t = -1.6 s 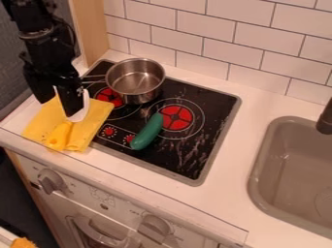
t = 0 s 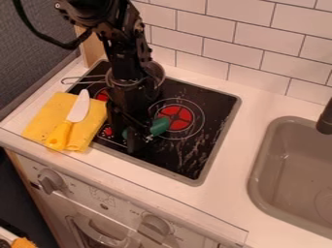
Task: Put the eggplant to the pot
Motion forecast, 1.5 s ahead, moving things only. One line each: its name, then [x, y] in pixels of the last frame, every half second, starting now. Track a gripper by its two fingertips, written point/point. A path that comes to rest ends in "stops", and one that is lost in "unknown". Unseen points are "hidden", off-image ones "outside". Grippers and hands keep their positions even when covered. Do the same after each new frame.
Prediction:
green toy cucumber: [147, 130] [140, 96] [131, 62] [128, 74]
black robot gripper: [118, 138]/[133, 152] [115, 110]/[128, 118] [110, 77]/[123, 83] [108, 78]/[123, 84]

